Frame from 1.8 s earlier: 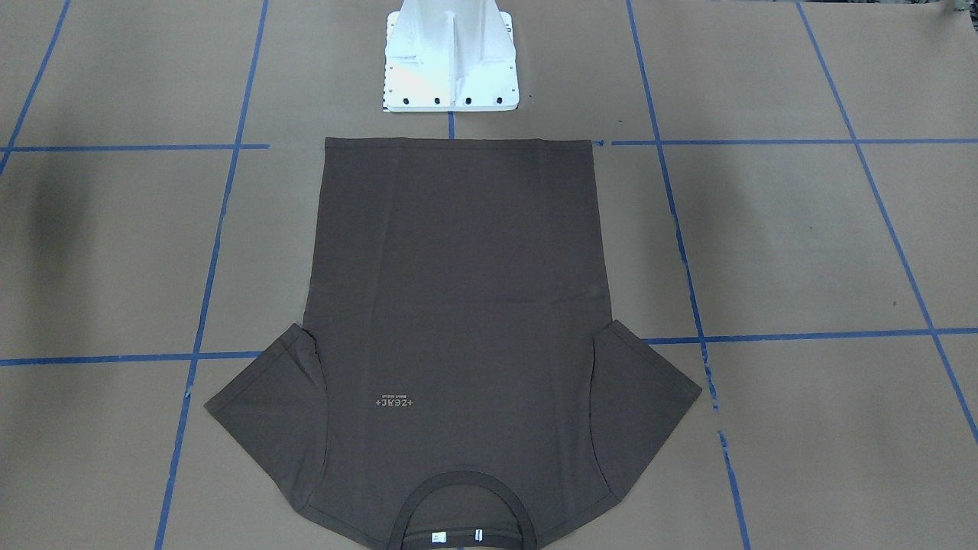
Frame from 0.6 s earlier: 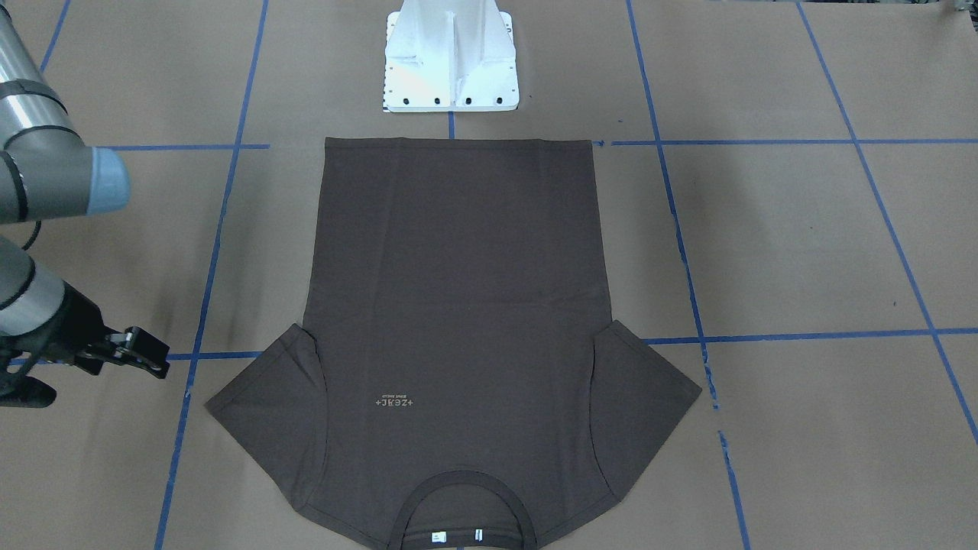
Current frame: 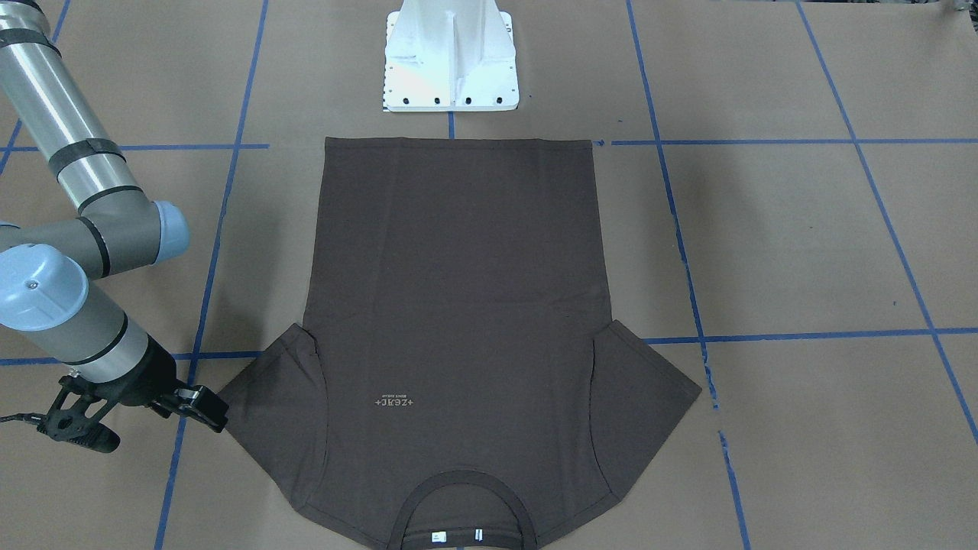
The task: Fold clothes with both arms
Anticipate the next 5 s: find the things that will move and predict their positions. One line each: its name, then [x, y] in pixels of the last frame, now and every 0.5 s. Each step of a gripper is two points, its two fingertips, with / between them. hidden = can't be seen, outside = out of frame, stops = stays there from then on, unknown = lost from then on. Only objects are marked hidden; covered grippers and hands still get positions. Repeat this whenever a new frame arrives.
robot's left gripper: outside outside outside outside outside/[976, 201] outside/[975, 200] outside/[942, 257] [862, 350]/[811, 353] [749, 380]/[704, 396] [731, 388]/[689, 402] [708, 381]/[671, 391]
robot's right gripper: [221, 429]/[173, 416] [229, 421]/[187, 409] [220, 413]/[207, 410] [239, 399]/[236, 398] [306, 405]/[304, 404] [387, 409]/[382, 407] [427, 408]/[383, 399] [355, 398]/[298, 386] [325, 379]/[269, 370] [321, 376]/[265, 369] [319, 363]/[264, 357]

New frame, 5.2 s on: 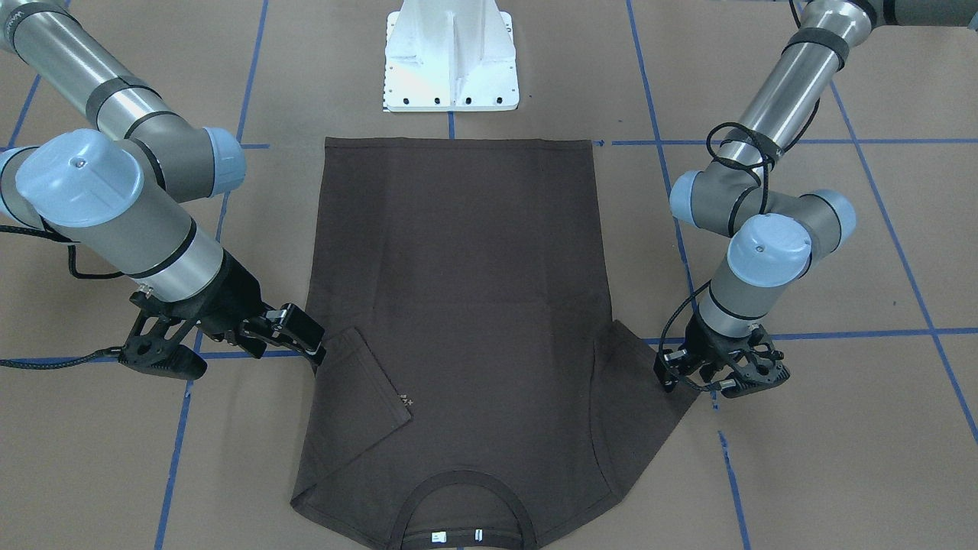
robot's left gripper: [701, 381]/[667, 389] [686, 388]/[671, 392] [648, 400]/[647, 400] [597, 407]/[596, 407] [556, 389]/[543, 390] [545, 316]/[499, 312] [562, 263]/[518, 254] [567, 262]/[523, 253] [569, 262]/[525, 254] stops
robot's right gripper: [320, 361]/[265, 355] [318, 353]/[263, 348] [311, 353]/[257, 348] [303, 353]/[250, 348] [303, 352]/[250, 347] [319, 300]/[270, 296] [365, 192]/[325, 183] [367, 150]/[334, 135] [352, 152]/[323, 136] [345, 154]/[323, 142] [336, 147]/[335, 147]

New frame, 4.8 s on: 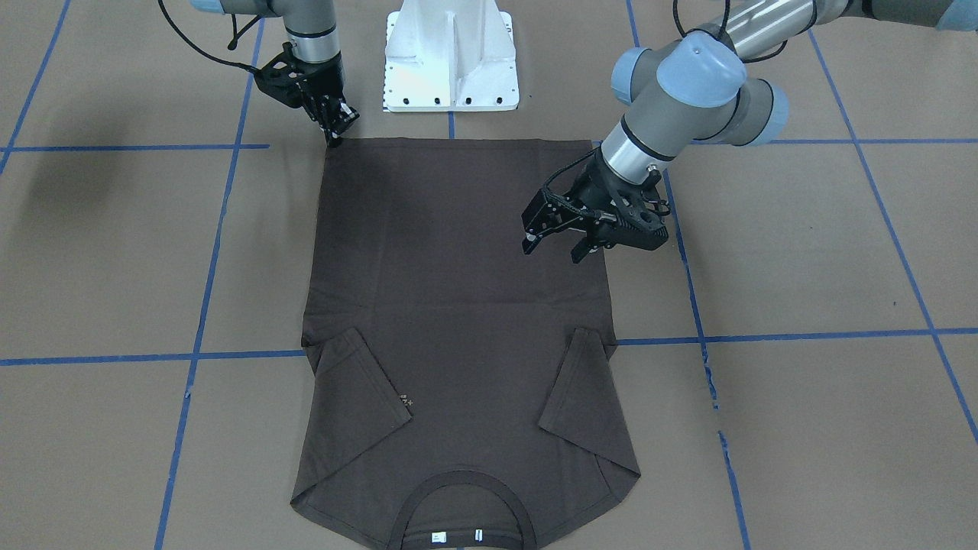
dark brown T-shirt: [462, 351] [462, 351] [462, 351] [462, 351] [462, 351] [461, 351] [457, 323] [453, 295] [452, 302] [457, 330] [462, 356]
robot's left gripper: [571, 261]/[526, 252] [590, 226]/[547, 222] [602, 166]/[568, 173] [592, 149]/[562, 158] [595, 149]/[567, 159] [585, 150]/[574, 155] [566, 126]/[565, 126] [552, 81]/[550, 81] [556, 104]/[555, 104] [579, 211]/[578, 211] [626, 308]/[624, 308]
robot's right gripper: [337, 149]/[333, 147] [335, 144]/[335, 143] [337, 142]/[336, 142] [334, 144]/[333, 143] [334, 144]/[333, 143] [334, 144]/[333, 144] [317, 135]/[316, 134] [308, 98]/[307, 97] [315, 135]/[314, 135] [297, 244]/[295, 244] [282, 344]/[281, 343]

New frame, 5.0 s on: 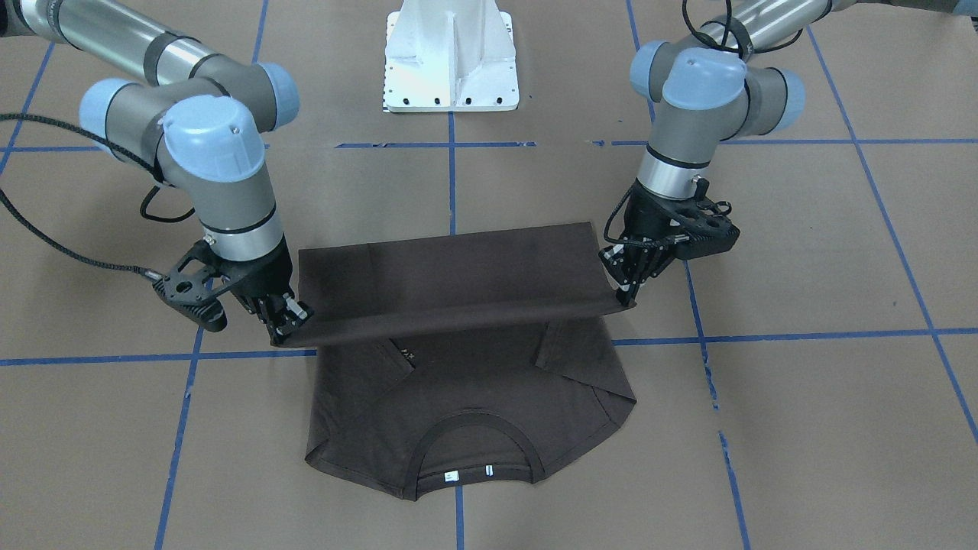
dark brown T-shirt: [462, 356] [463, 362] [465, 365] [465, 365] [465, 365] [465, 365] [465, 365] [456, 352] [435, 313] [417, 266] [398, 219]
robot's left gripper: [624, 304]/[623, 304] [631, 357]/[629, 358] [635, 391]/[623, 395] [642, 384]/[617, 390] [647, 358]/[622, 362] [645, 356]/[618, 360] [642, 357]/[615, 360] [643, 357]/[616, 361] [637, 353]/[610, 356] [596, 303]/[569, 302] [553, 229]/[527, 230]
robot's right gripper: [282, 339]/[281, 338] [294, 392]/[292, 391] [308, 415]/[299, 410] [332, 394]/[298, 375] [332, 290]/[302, 272] [335, 273]/[308, 253] [329, 272]/[312, 258] [321, 262]/[320, 262] [339, 151]/[338, 151] [347, 57]/[347, 57] [350, 71]/[326, 58]

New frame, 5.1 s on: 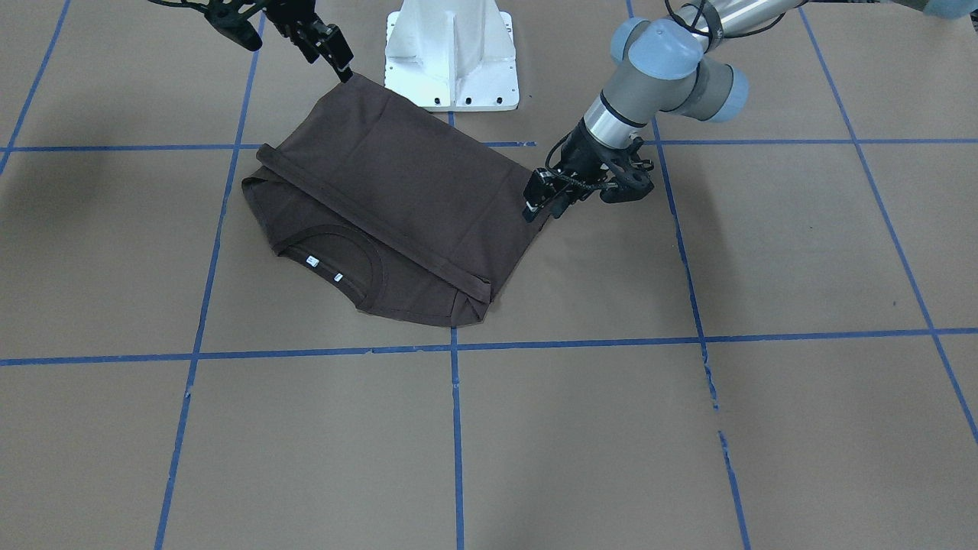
dark brown T-shirt: [394, 209] [395, 209] [395, 209] [396, 209] [404, 215] [423, 230] [438, 249] [450, 272] [461, 294] [468, 307] [468, 307]
robot's left gripper: [552, 219]/[526, 222] [565, 199]/[540, 208] [562, 187]/[537, 197] [553, 181]/[532, 189] [533, 184]/[531, 184] [547, 207]/[547, 207] [573, 334]/[573, 334] [571, 384]/[559, 386] [592, 301]/[564, 301] [605, 296]/[578, 296] [607, 295]/[580, 296]
robot's right gripper: [347, 80]/[319, 64] [337, 104]/[305, 83] [340, 121]/[307, 99] [339, 126]/[307, 103] [337, 128]/[305, 105] [336, 132]/[304, 108] [341, 158]/[309, 134] [387, 185]/[349, 165] [422, 205]/[373, 199] [438, 201]/[389, 202] [437, 192]/[388, 194]

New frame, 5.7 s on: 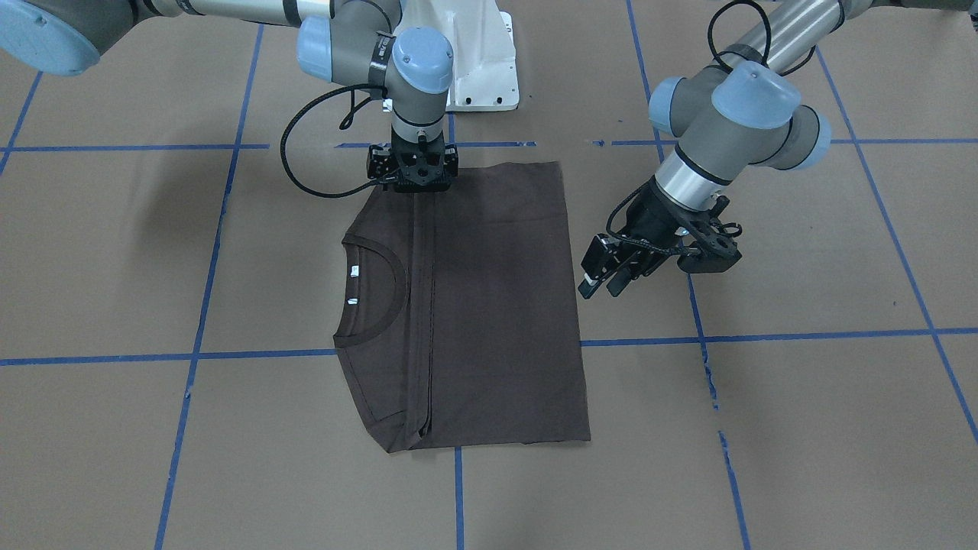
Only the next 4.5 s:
robot's left gripper: [609, 295]/[583, 297] [609, 294]/[583, 296] [606, 288]/[579, 288] [604, 284]/[577, 284] [602, 284]/[575, 283] [599, 283]/[572, 282] [600, 283]/[573, 282] [598, 279]/[571, 279] [577, 202]/[555, 205] [539, 152]/[520, 158]
robot's right gripper: [435, 188]/[387, 190] [395, 183]/[347, 186] [325, 186]/[274, 192] [349, 183]/[298, 182] [395, 177]/[354, 163] [386, 184]/[356, 169] [377, 181]/[367, 176] [375, 176]/[374, 176] [379, 166]/[378, 166] [379, 164]/[378, 164]

